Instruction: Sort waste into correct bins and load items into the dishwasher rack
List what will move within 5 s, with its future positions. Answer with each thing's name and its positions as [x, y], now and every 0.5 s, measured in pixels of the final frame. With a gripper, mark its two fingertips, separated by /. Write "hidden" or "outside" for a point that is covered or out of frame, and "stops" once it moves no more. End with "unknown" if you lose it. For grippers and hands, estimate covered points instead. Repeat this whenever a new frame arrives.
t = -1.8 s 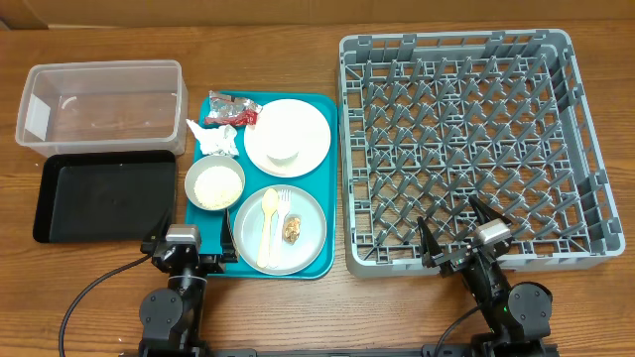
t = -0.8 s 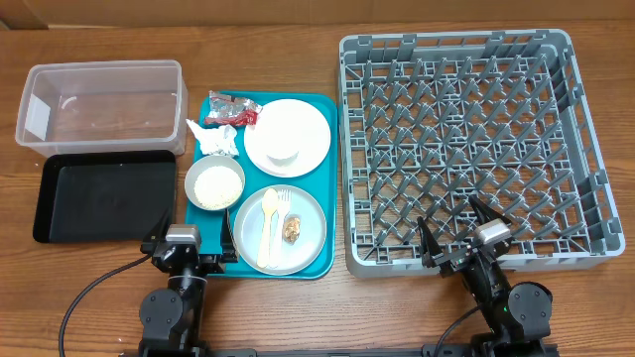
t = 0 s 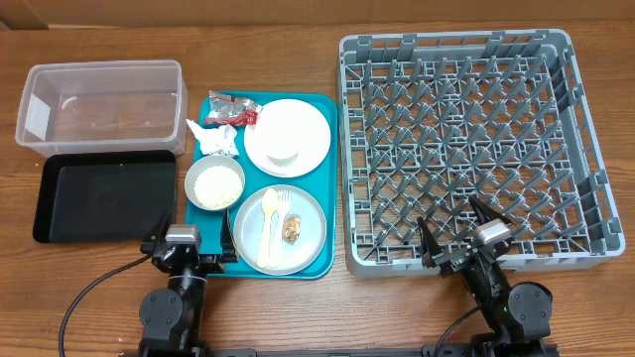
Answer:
white cup: [282, 145] [282, 145] [282, 145] [282, 145] [281, 143] [280, 134] [279, 119] [275, 86] [304, 100] [338, 116] [346, 125]
robot's left gripper: [170, 210]/[224, 210] [169, 209]/[223, 209] [163, 206]/[223, 213] [179, 145]/[237, 146] [234, 144]/[271, 143] [255, 140]/[273, 140] [259, 117]/[260, 117] [225, 77]/[225, 77] [287, 89]/[287, 89] [319, 101]/[319, 101] [339, 112]/[339, 112]
robot's right gripper: [420, 217]/[470, 197] [416, 222]/[460, 202] [435, 179]/[485, 168] [411, 153]/[455, 167] [403, 138]/[450, 146] [407, 153]/[448, 160] [412, 149]/[444, 155] [379, 140]/[406, 132] [364, 150]/[371, 117] [369, 160]/[368, 109] [370, 154]/[368, 117]

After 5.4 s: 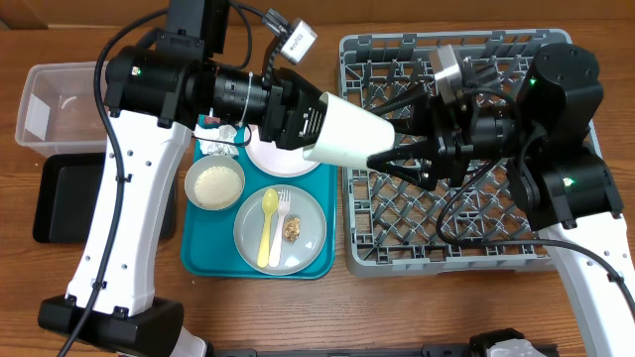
white cup: [350, 133] [356, 99] [460, 138] [501, 179] [493, 197] [495, 202] [500, 202] stops
robot's left gripper: [336, 108]/[348, 124] [258, 72]/[277, 83] [197, 87]/[236, 98] [199, 94]/[242, 105] [198, 95]/[241, 106] [200, 96]/[243, 107] [201, 102]/[246, 113] [239, 111]/[279, 122] [237, 134]/[268, 136] [190, 142]/[234, 140] [211, 171]/[247, 168]
robot's right gripper: [369, 158]/[364, 121] [366, 119]/[379, 102] [460, 155]/[495, 164] [501, 184]/[534, 200] [480, 188]/[511, 201] [490, 190]/[521, 204] [484, 174]/[527, 193] [489, 145]/[541, 167] [452, 125]/[492, 133] [449, 145]/[503, 148] [426, 149]/[477, 165]

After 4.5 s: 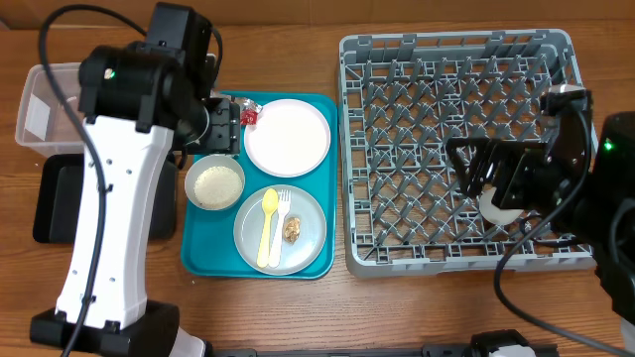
yellow spoon: [267, 225] [267, 225] [267, 225] [267, 225] [267, 225] [267, 225] [267, 225] [267, 225] [270, 225] [281, 216] [308, 182]
robot's left gripper: [188, 142]/[233, 140] [214, 177]/[248, 174] [215, 210]/[247, 208] [213, 207]/[257, 204] [217, 223]/[248, 221] [120, 213]/[156, 194] [87, 211]/[139, 178] [80, 217]/[139, 180] [82, 213]/[140, 177] [87, 209]/[143, 174] [93, 205]/[147, 171]
robot's right gripper: [451, 143]/[505, 148] [423, 150]/[474, 166] [394, 187]/[457, 190] [428, 152]/[485, 170] [416, 148]/[466, 164] [285, 182]/[327, 180] [264, 213]/[287, 208] [255, 224]/[274, 218] [263, 226]/[272, 224] [272, 214]/[276, 213] [319, 156]/[323, 155]

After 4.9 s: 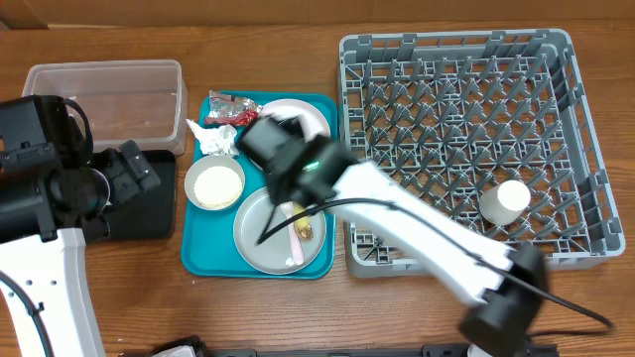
yellow spoon: [295, 188] [343, 164] [365, 154] [355, 161] [355, 161] [355, 161] [355, 161] [355, 161] [355, 161] [355, 161] hidden
white fork: [292, 226] [292, 226] [292, 226] [292, 226] [292, 226] [288, 227] [283, 229] [284, 222] [312, 188] [362, 148] [362, 162]
robot's right gripper: [292, 177]/[296, 176] [346, 143]/[350, 142] [360, 155]/[373, 153] [298, 193]/[318, 184] [280, 223]/[291, 218] [274, 224]/[292, 215] [278, 224]/[291, 218] [280, 228]/[284, 226] [281, 194]/[282, 194] [363, 137]/[364, 137] [342, 161]/[360, 157]

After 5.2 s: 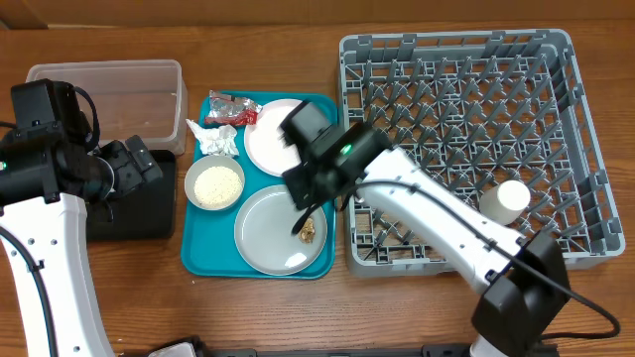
grey plate: [281, 230] [281, 230] [281, 230] [281, 230] [281, 230] [282, 230] [282, 237] [278, 234] [236, 194] [115, 184] [59, 191]
brown food scrap: [307, 230] [307, 230] [307, 230] [307, 230] [307, 230] [307, 230] [307, 239] [306, 240] [275, 202] [162, 183] [102, 187]
teal tray: [261, 185] [261, 185] [261, 185] [261, 185] [261, 185] [261, 185] [260, 192] [259, 198] stops
robot's left gripper: [97, 202]/[151, 169] [97, 202]/[151, 169] [103, 201]/[155, 167] [180, 195]/[225, 182] [219, 242]/[249, 238] [232, 248]/[250, 244] [240, 250]/[241, 250] [236, 247]/[236, 247] [193, 199]/[193, 199] [78, 229]/[78, 229] [20, 235]/[20, 235]
robot's right gripper: [300, 188]/[327, 177] [295, 223]/[324, 212] [287, 213]/[317, 202] [327, 154]/[367, 149] [377, 144]/[419, 147] [377, 146]/[420, 149] [378, 147]/[421, 150] stops

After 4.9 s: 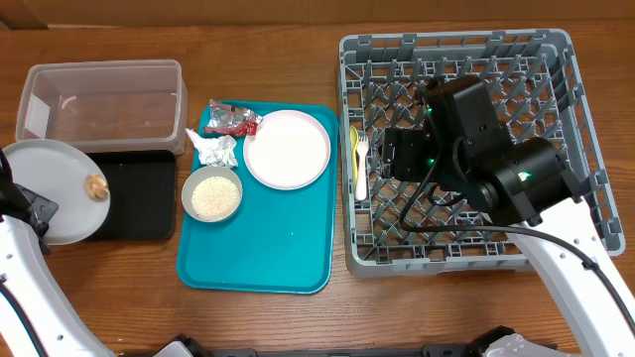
grey plate: [54, 191] [82, 187] [90, 186] [93, 186] [180, 100] [274, 123] [320, 133] [334, 136] [398, 135] [496, 133] [489, 128]
brown food scrap: [96, 186] [124, 189] [138, 205] [150, 225] stops
robot's left gripper: [21, 238]/[21, 238] [60, 215]/[60, 215] [48, 216]/[48, 215] [60, 207]/[60, 207] [138, 126]/[138, 126] [254, 126]/[254, 126] [260, 129]/[260, 129] [252, 125]/[296, 140] [210, 96]/[272, 118] [96, 103]/[184, 102] [100, 101]/[186, 99]
robot's right gripper: [380, 149]/[424, 152] [381, 151]/[425, 154] [381, 152]/[425, 155] [382, 154]/[426, 157] [371, 147]/[412, 141] [345, 165]/[376, 145] [353, 148]/[365, 141] [358, 142]/[363, 140] [435, 149]/[440, 149] [518, 154]/[524, 156] [506, 152]/[512, 153]

